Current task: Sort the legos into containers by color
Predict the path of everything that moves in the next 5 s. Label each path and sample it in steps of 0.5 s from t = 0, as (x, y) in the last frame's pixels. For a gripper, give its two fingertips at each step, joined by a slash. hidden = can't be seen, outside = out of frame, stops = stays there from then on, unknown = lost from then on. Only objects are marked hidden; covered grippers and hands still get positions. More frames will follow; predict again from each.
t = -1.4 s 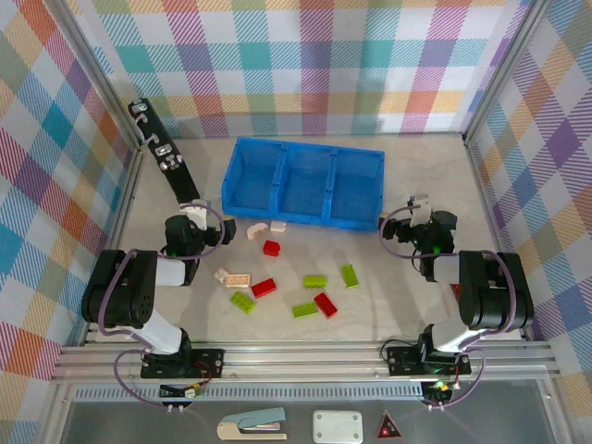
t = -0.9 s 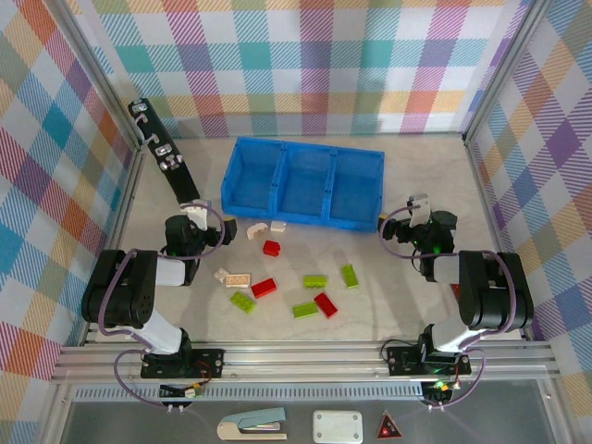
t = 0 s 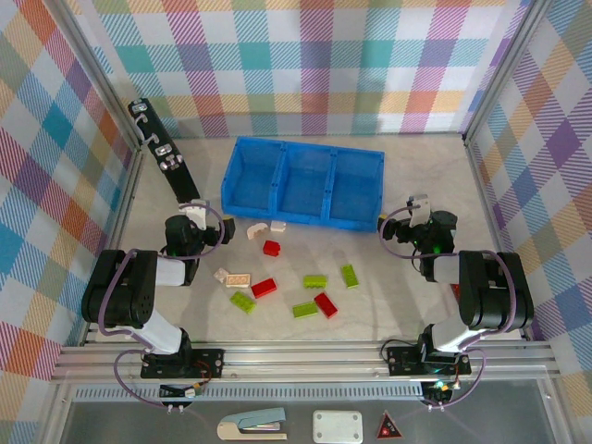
robot's left gripper: (199, 215)/(228, 218) (195, 209)/(224, 210) (194, 207)/(223, 203) (218, 226)/(242, 222) (237, 236)/(258, 235) (244, 232)/(262, 232) (251, 228)/(263, 228) (257, 229)/(270, 230) (258, 234)/(268, 235) (256, 234)/(263, 235) (250, 216)/(256, 217)
robot's right gripper: (381, 216)/(408, 210) (383, 215)/(410, 209) (373, 208)/(397, 206) (335, 231)/(351, 232) (335, 232)/(353, 235) (340, 221)/(359, 224) (343, 213)/(362, 216) (346, 212)/(366, 215) (348, 217)/(367, 220) stops

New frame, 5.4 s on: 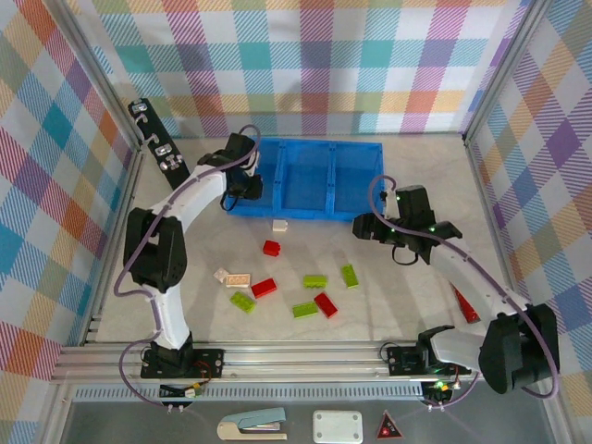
robot's left gripper: (249, 192)/(256, 193) (252, 196)/(258, 197) (253, 197)/(261, 197) (251, 191)/(261, 191) (247, 195)/(258, 196) (257, 218)/(272, 218) (270, 227)/(288, 228) (267, 231)/(284, 233) (271, 229)/(287, 231) (274, 228)/(284, 229) (269, 226)/(284, 228)
robot's right gripper: (356, 226)/(377, 229) (363, 239)/(383, 243) (365, 245)/(385, 250) (365, 246)/(385, 250) (362, 246)/(380, 249) (359, 248)/(376, 249) (360, 249)/(378, 250) stops

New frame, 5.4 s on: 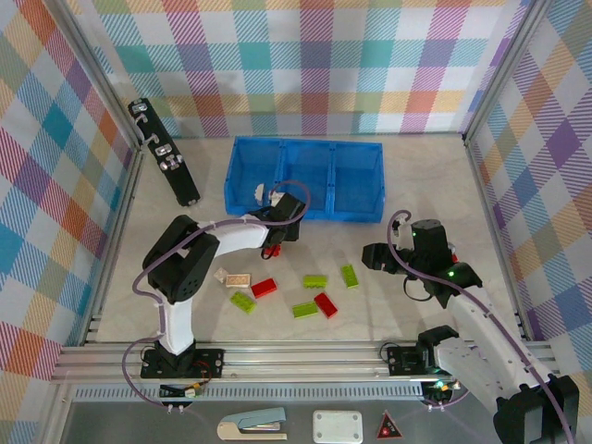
robot's left gripper: (271, 225)/(290, 227) (270, 225)/(288, 225) (274, 224)/(286, 224) (268, 227)/(280, 228) (266, 230)/(278, 231) (256, 214)/(269, 215) (248, 193)/(261, 194) (244, 197)/(260, 197) (241, 202)/(259, 201) stops

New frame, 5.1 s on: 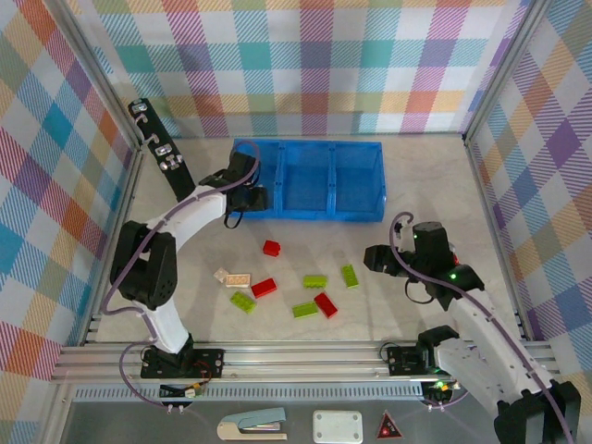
red rectangular lego: (326, 304) (326, 304) (326, 304) (326, 304) (326, 304) hidden hidden hidden (335, 280) (344, 255) (348, 226)
robot's left gripper: (243, 202)/(262, 201) (225, 205)/(244, 204) (202, 227)/(223, 226) (198, 225)/(220, 227) (196, 224)/(217, 225) (195, 223)/(217, 225) (195, 223)/(217, 225) (195, 223)/(217, 225) (194, 224)/(215, 225) (190, 225)/(212, 225) (188, 225)/(210, 225)
robot's right gripper: (366, 255)/(384, 257) (356, 257)/(375, 259) (342, 271)/(363, 270) (334, 300)/(354, 293) (320, 310)/(338, 299) (322, 312)/(336, 304) (323, 313)/(334, 306) (326, 311)/(335, 305) (328, 297)/(339, 291) (341, 250)/(352, 248) (349, 210)/(361, 209)

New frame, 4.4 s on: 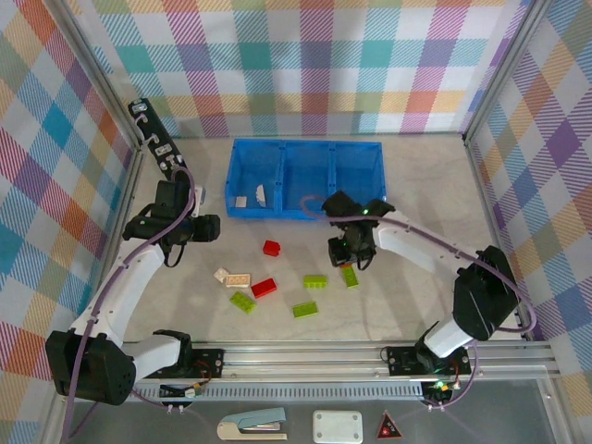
red rectangular lego: (343, 259) (347, 230) (352, 200) (353, 191) (352, 192) (352, 192) (352, 192) hidden (352, 192) stops
robot's right gripper: (339, 260)/(351, 257) (348, 215)/(359, 215) (352, 194)/(363, 193) (348, 194)/(359, 194) (347, 194)/(360, 194) (348, 189)/(362, 189) (351, 204)/(367, 204) (345, 244)/(361, 243) (343, 273)/(359, 271) (343, 279)/(357, 277) (344, 279)/(355, 277)

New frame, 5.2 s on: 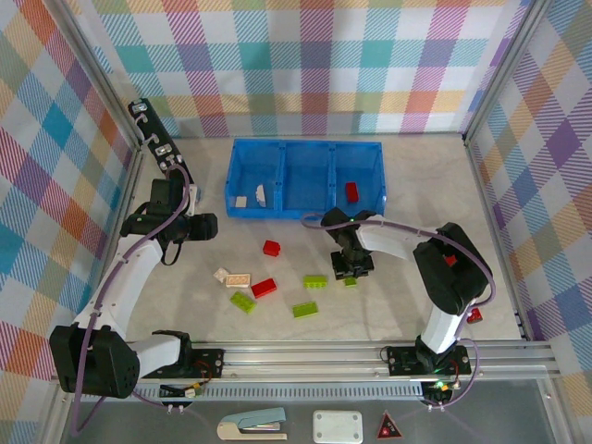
green rectangular lego: (348, 275) (333, 255) (318, 231) (302, 206) (309, 188) (306, 189) (306, 192) stops
robot's left gripper: (188, 226)/(210, 225) (188, 226)/(211, 225) (190, 226)/(212, 225) (190, 226)/(213, 225) (191, 226)/(213, 225) (191, 226)/(213, 225) (191, 226)/(213, 225) (191, 226)/(213, 225) (194, 228)/(216, 227) (197, 232)/(217, 230) (200, 246)/(221, 242)
robot's right gripper: (343, 278)/(354, 276) (327, 259)/(338, 257) (307, 235)/(318, 233) (298, 208)/(309, 207) (305, 190)/(315, 190) (302, 189)/(312, 189) (301, 194)/(314, 194) (301, 194)/(314, 194) (299, 188)/(314, 188) (300, 215)/(315, 213) (317, 241)/(332, 239)

